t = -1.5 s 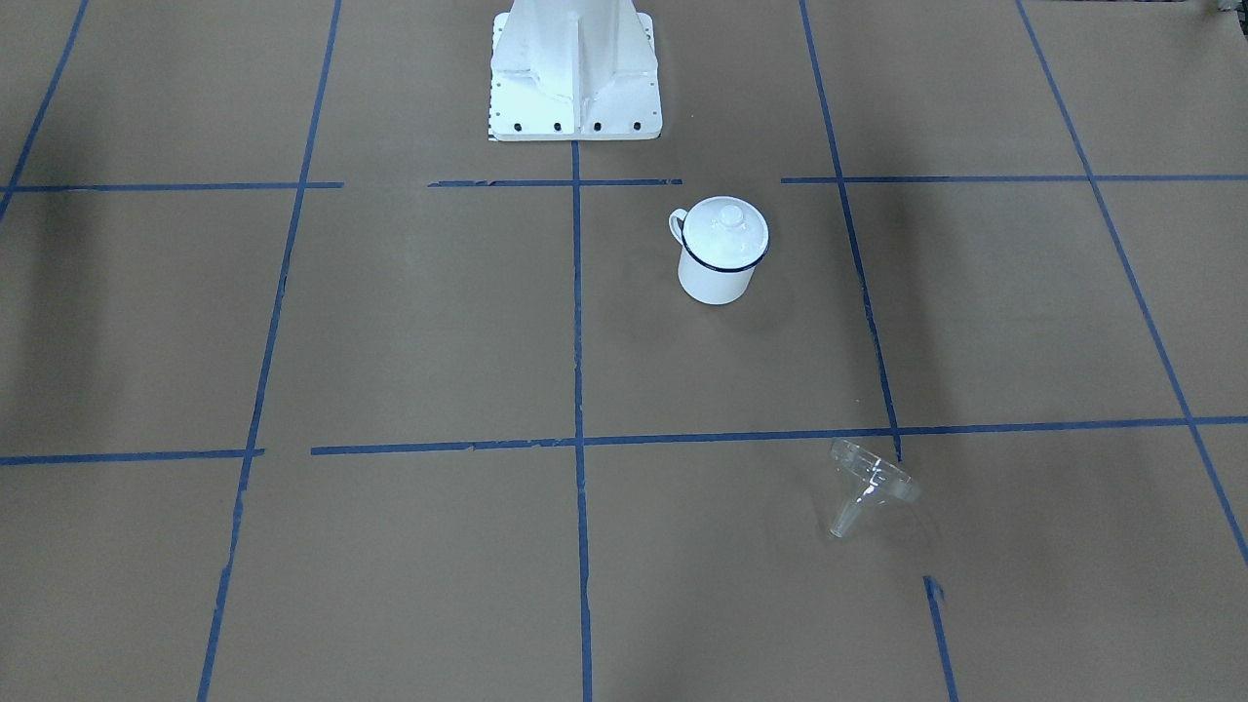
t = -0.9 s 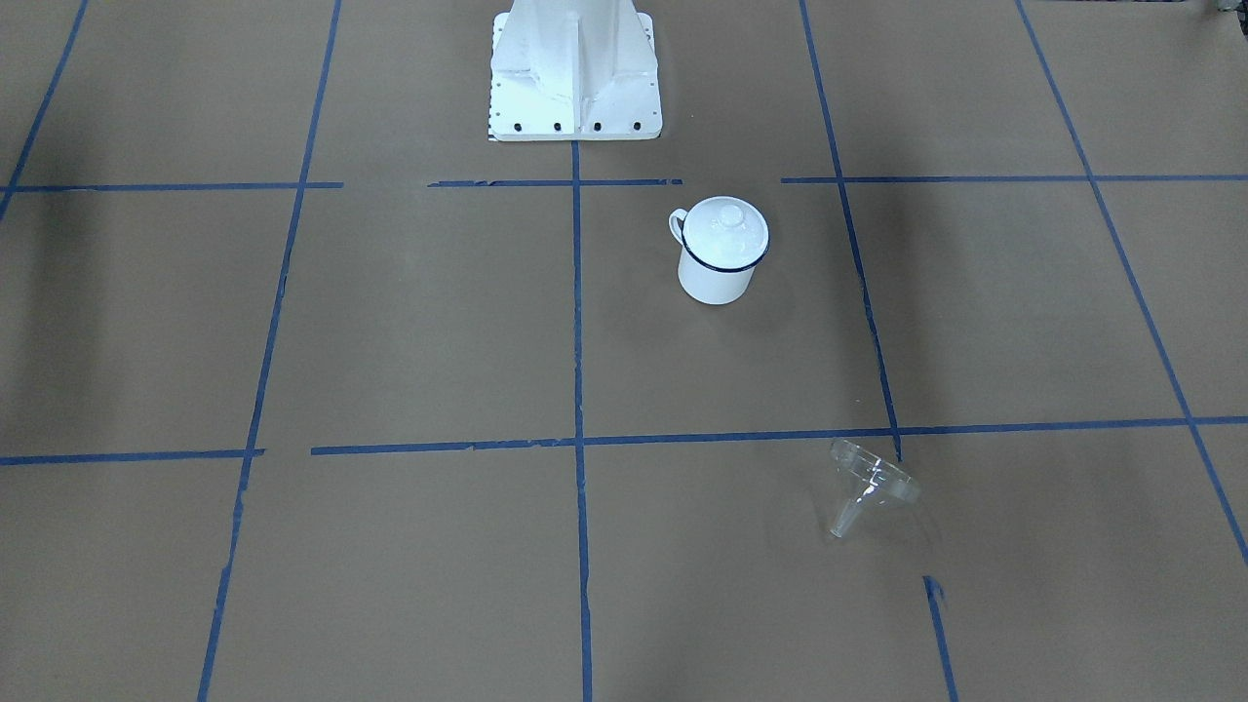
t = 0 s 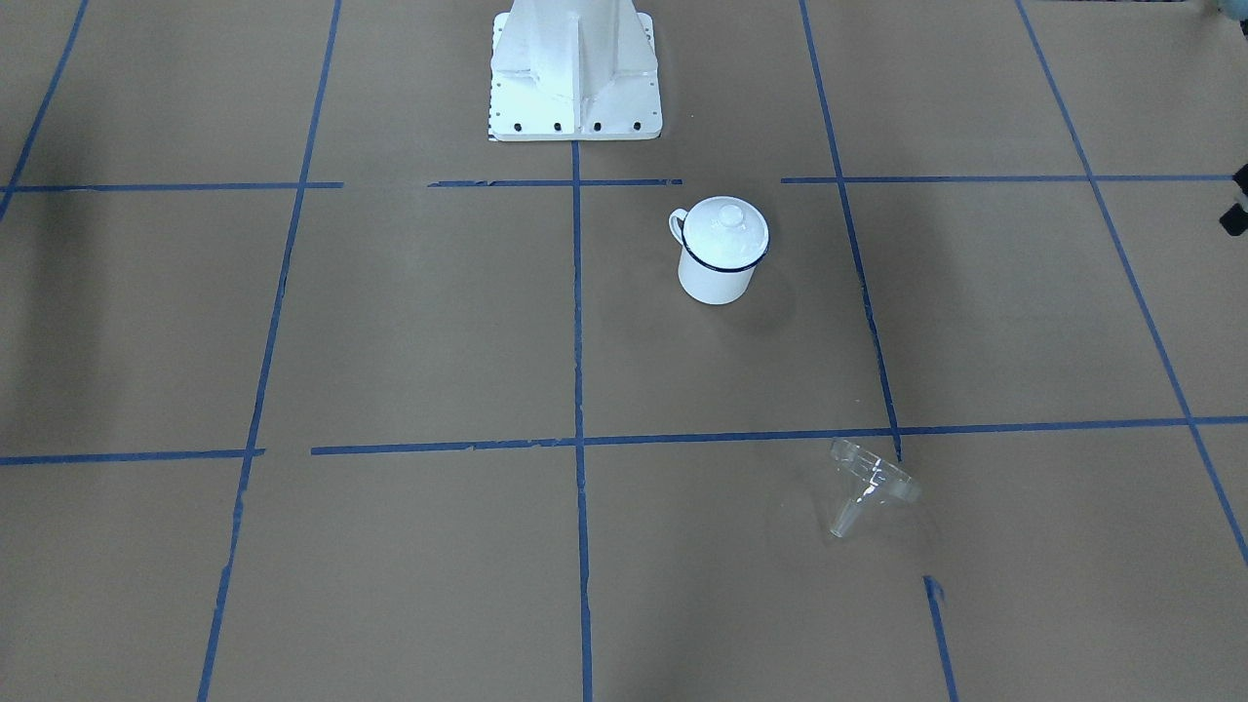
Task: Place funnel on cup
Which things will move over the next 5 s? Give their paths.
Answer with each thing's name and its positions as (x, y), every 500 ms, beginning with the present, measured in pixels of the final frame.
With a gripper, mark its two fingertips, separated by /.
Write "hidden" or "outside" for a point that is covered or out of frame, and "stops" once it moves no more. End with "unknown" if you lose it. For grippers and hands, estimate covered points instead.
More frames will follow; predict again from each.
white round lid: (725, 230) (725, 230) (725, 230) (725, 230) (725, 230) (725, 230) (726, 229) (733, 223) (741, 216) (754, 214) (796, 235)
robot's left gripper: outside/(1227, 228) (1117, 203)/(1034, 199) (998, 208)/(912, 202) (886, 214)/(803, 207) (795, 213)/(722, 213) (772, 217)/(703, 223) (766, 221)/(704, 228) (758, 223)/(709, 229) (744, 223)/(719, 226) (783, 199)/(756, 201) (851, 206)/(823, 207)

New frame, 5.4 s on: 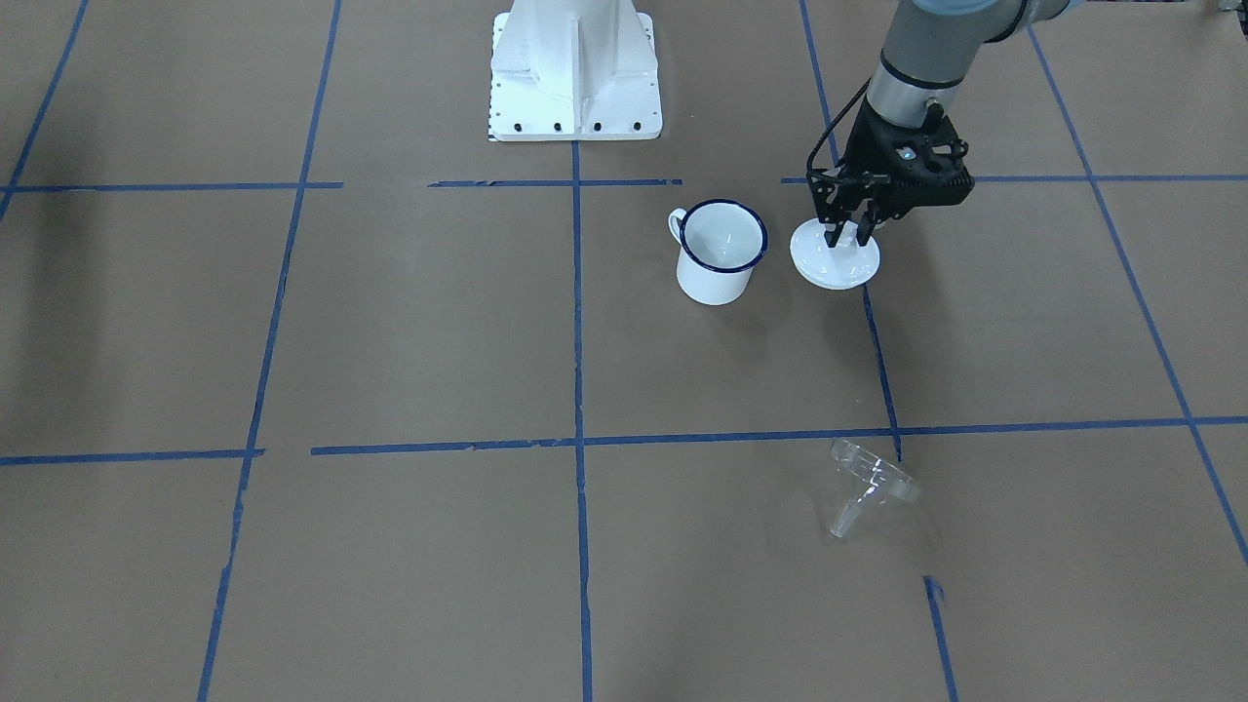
white round lid: (835, 253) (826, 283) (824, 293) stops
clear funnel: (870, 482) (870, 482) (870, 482) (870, 482) (870, 482) (870, 482) (870, 482) (871, 482) (876, 485) (901, 453) (911, 390)
robot's left gripper: (858, 243)/(832, 244) (846, 275)/(822, 277) (847, 287)/(824, 289) (862, 284)/(811, 288) (874, 281)/(809, 291) (861, 352)/(813, 382) (877, 437)/(847, 472) (898, 468)/(873, 503) (888, 486)/(874, 506) (882, 491)/(880, 494) (938, 410)/(936, 412)

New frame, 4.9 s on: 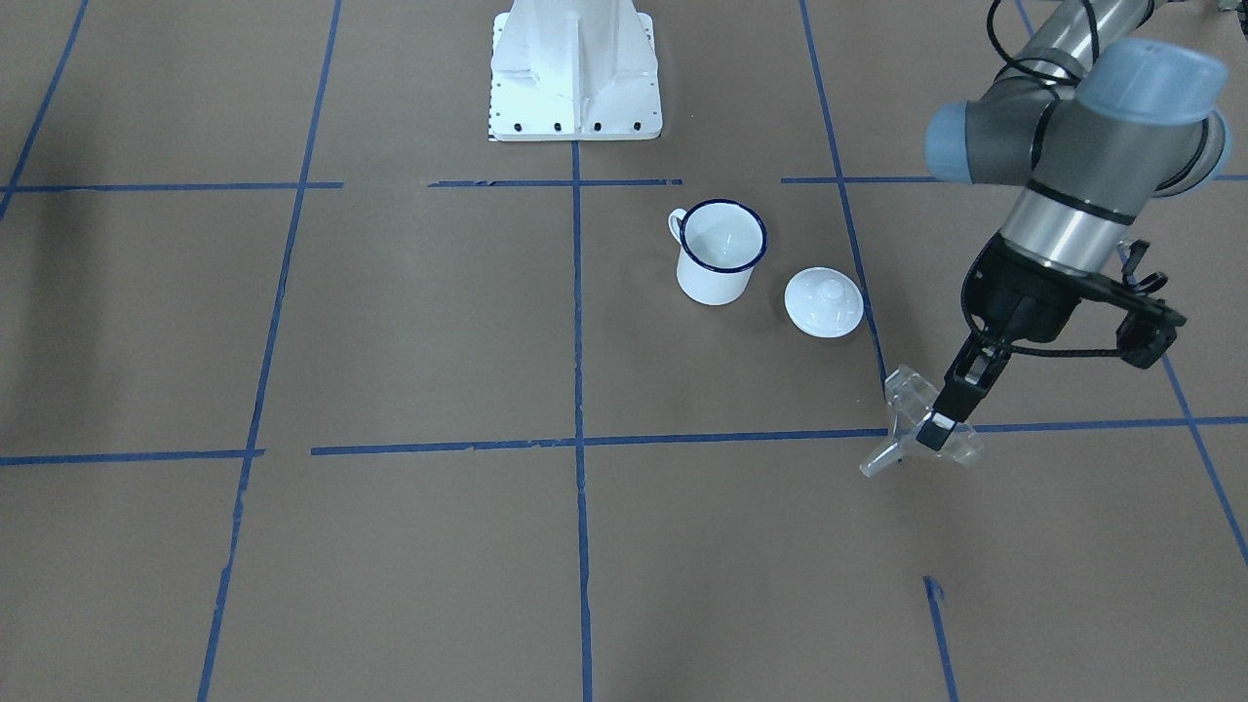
clear funnel: (924, 421) (875, 311) (826, 200) (799, 198) (773, 204) (750, 216) (728, 230) stops
robot's left gripper: (928, 445)/(926, 448) (934, 312)/(931, 314) (790, 208)/(785, 209) (748, 207)/(743, 208) (729, 220)/(725, 222) (708, 234)/(703, 235) (721, 232)/(684, 245) (730, 207)/(661, 227) (779, 207)/(699, 220) (947, 251)/(856, 256) outside/(1177, 302)

